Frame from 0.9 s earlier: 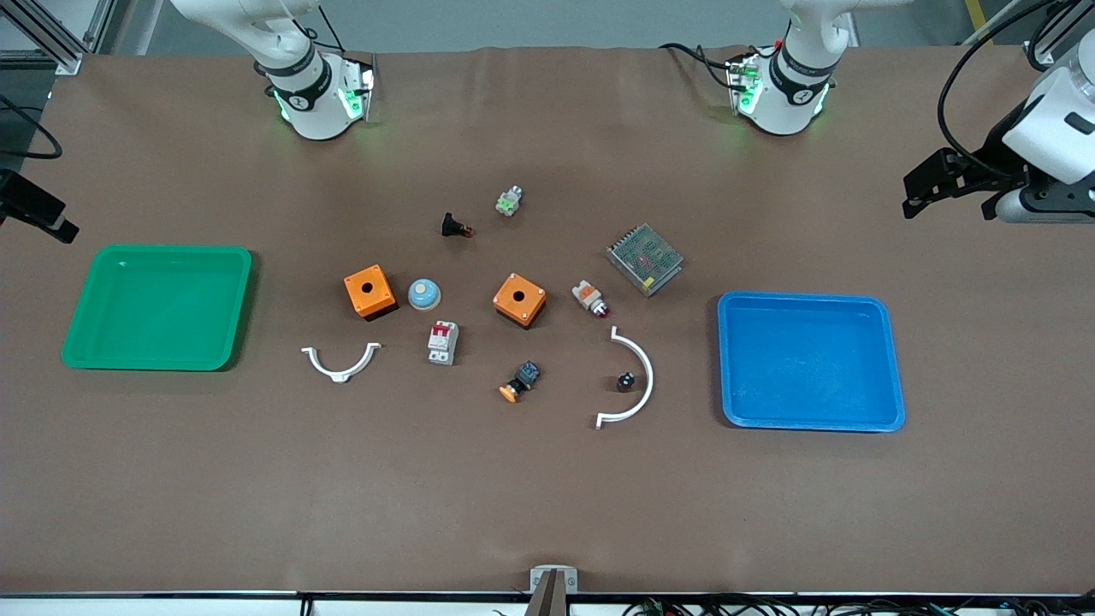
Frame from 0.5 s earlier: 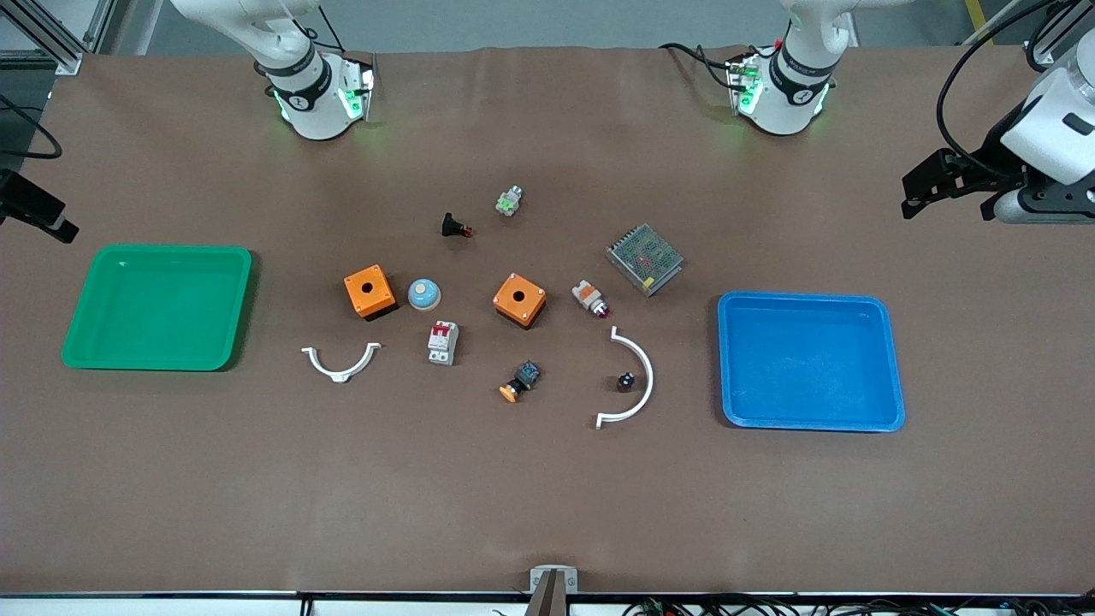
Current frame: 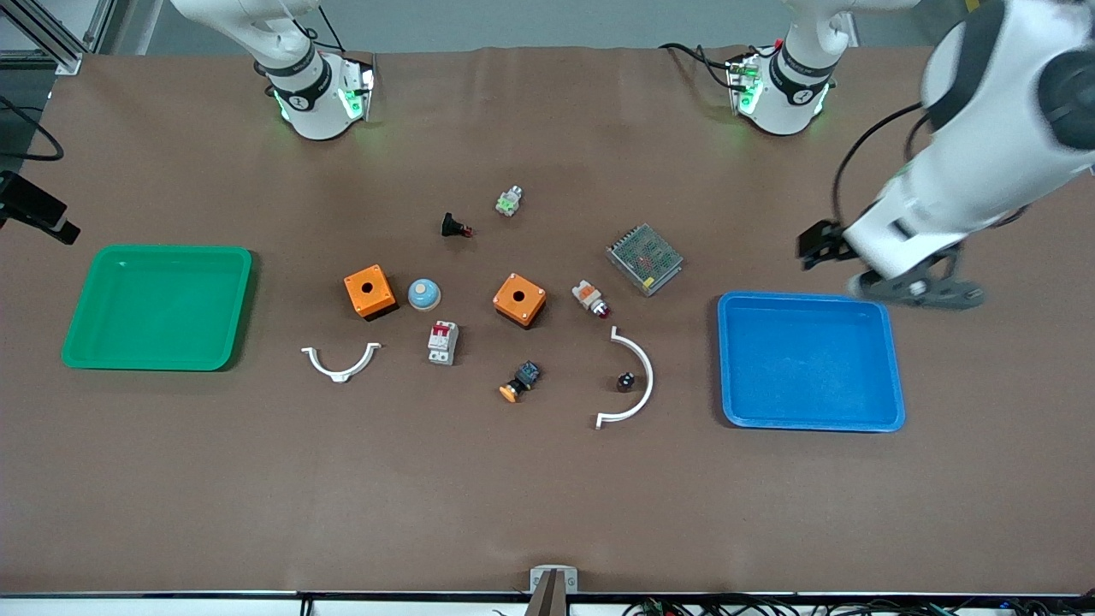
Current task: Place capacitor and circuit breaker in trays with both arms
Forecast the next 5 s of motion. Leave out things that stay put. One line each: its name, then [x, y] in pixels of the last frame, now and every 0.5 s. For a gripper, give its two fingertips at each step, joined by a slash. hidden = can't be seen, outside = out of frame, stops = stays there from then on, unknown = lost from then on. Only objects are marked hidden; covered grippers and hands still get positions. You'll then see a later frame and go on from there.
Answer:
white and red circuit breaker: [443, 342] [443, 342] [443, 342] [443, 342] [443, 342] [443, 342] [443, 344] [443, 344] [345, 339] [239, 332] [133, 324]
small black capacitor: [624, 380] [624, 380] [624, 380] hidden hidden hidden hidden hidden hidden hidden [787, 364]
robot's left gripper: [819, 258]/[887, 265] [681, 341]/[735, 339] [624, 379]/[666, 369] [612, 390]/[646, 378] [606, 387]/[635, 377] [617, 389]/[632, 383] [661, 404]/[677, 396] [764, 386]/[782, 379] [782, 369]/[798, 363] [779, 367]/[799, 359] [819, 378]/[872, 363]
robot's right gripper: [4, 227]/[73, 237] [68, 255]/[133, 263] [249, 254]/[306, 260] [380, 278]/[431, 285] [407, 307]/[454, 314] [422, 322]/[467, 328] [420, 330]/[463, 337] [434, 336]/[453, 339] [344, 327]/[366, 330] [115, 318]/[138, 319] [77, 313]/[98, 313]

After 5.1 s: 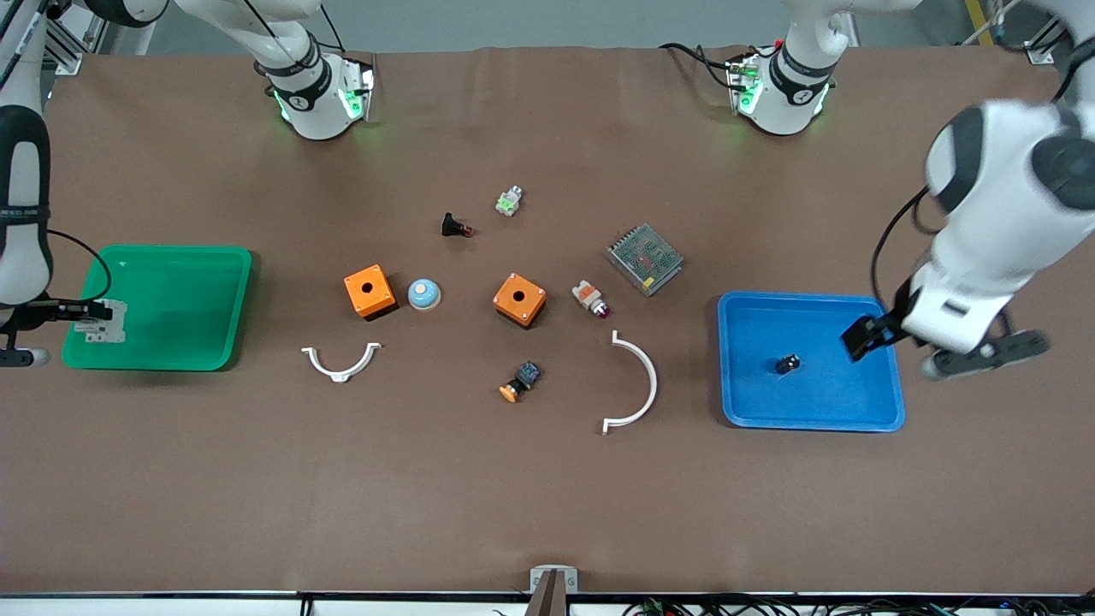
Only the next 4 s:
white and red circuit breaker: [103, 322] [132, 317] [146, 316] stops
robot's left gripper: [854, 357]/[913, 343] [941, 253]/[1015, 247] [929, 211]/[1003, 210] [926, 198]/[1004, 198] [927, 206]/[1005, 207] [921, 214]/[996, 215] stops
robot's right gripper: [85, 314]/[105, 313] [115, 312]/[134, 312] [137, 307]/[155, 307] [125, 308]/[157, 309] [110, 290]/[161, 295] [54, 242]/[118, 245] [14, 235]/[86, 239] [10, 235]/[82, 238] [4, 236]/[76, 238]

